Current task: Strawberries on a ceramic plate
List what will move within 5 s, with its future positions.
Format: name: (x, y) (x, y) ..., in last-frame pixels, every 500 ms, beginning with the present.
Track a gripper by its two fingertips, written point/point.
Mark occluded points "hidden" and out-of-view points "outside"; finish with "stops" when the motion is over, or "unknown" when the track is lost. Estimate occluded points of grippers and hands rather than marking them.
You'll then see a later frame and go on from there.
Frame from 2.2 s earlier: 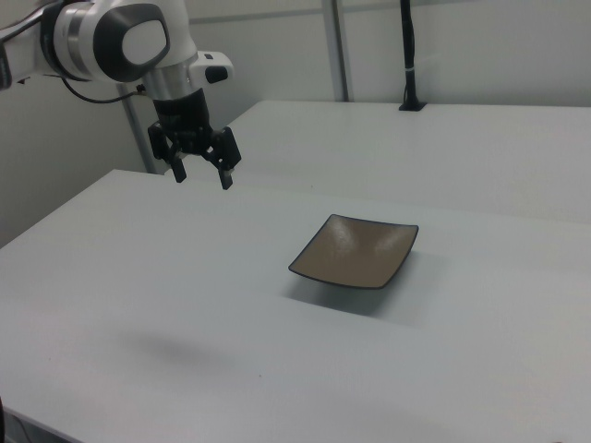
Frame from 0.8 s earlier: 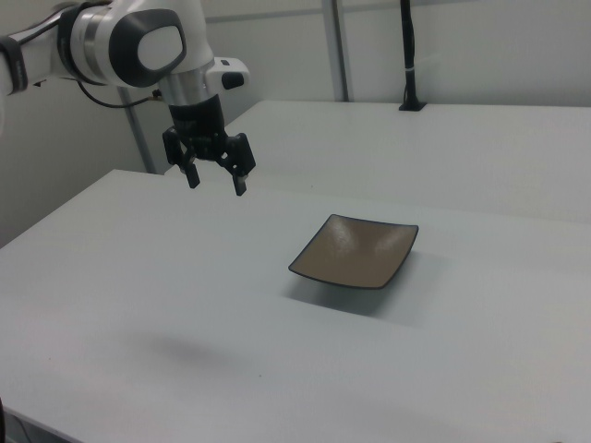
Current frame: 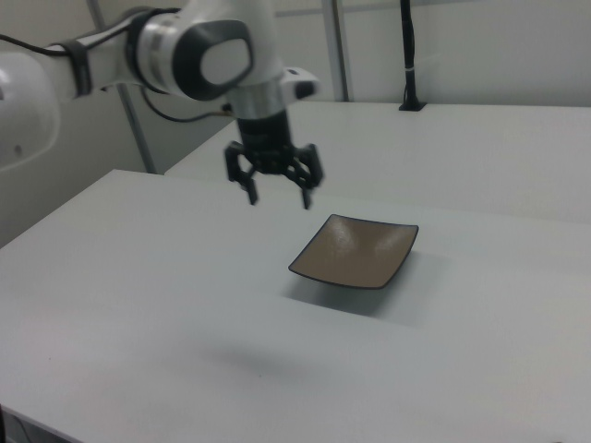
red strawberry: hidden hidden hidden hidden hidden hidden hidden hidden hidden (475, 334) (377, 247)
gripper: (308, 207)/(259, 203) (388, 241)/(332, 235) (456, 306)/(394, 296) (507, 355)/(439, 347) (554, 397)/(484, 396) (585, 434)/(514, 432) outside outside (560, 436)/(538, 436) (497, 346)/(475, 347) (389, 246)/(369, 248)

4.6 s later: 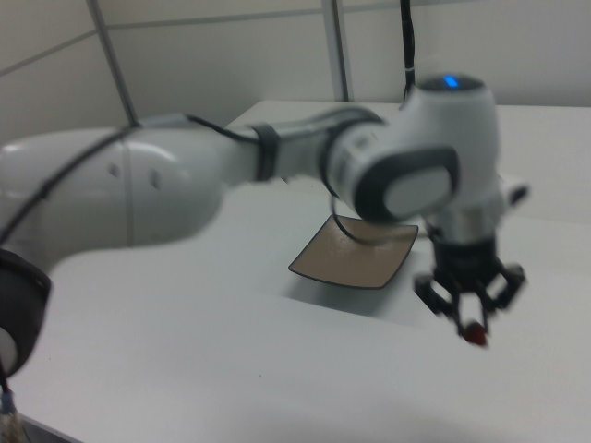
red strawberry: (475, 334) (364, 236) (290, 198) (304, 200) (318, 203) (331, 210) (341, 222) (347, 236) (349, 253) (354, 257) (357, 258)
gripper: (486, 333)/(465, 335) (376, 235)/(356, 238) (293, 195)/(275, 198) (274, 192)/(258, 195) (316, 197)/(302, 200) (341, 198)/(328, 202) (347, 215)/(334, 219) (358, 231)/(346, 235) (367, 230)/(340, 239) (363, 194)/(323, 208) (316, 187)/(272, 190)

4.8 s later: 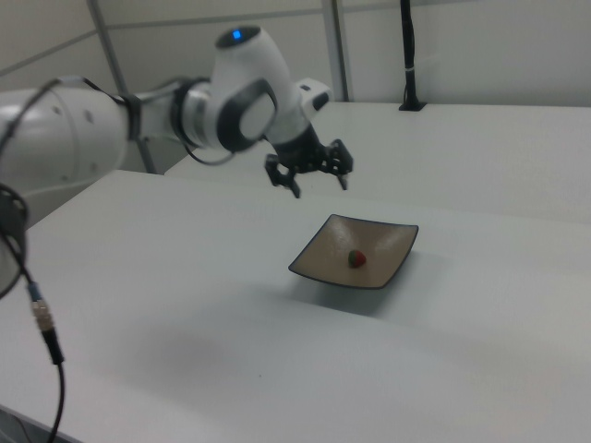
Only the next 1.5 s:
gripper: (344, 187)/(301, 195) (278, 182)/(234, 181) (226, 184)/(186, 178) (216, 186)/(176, 179)

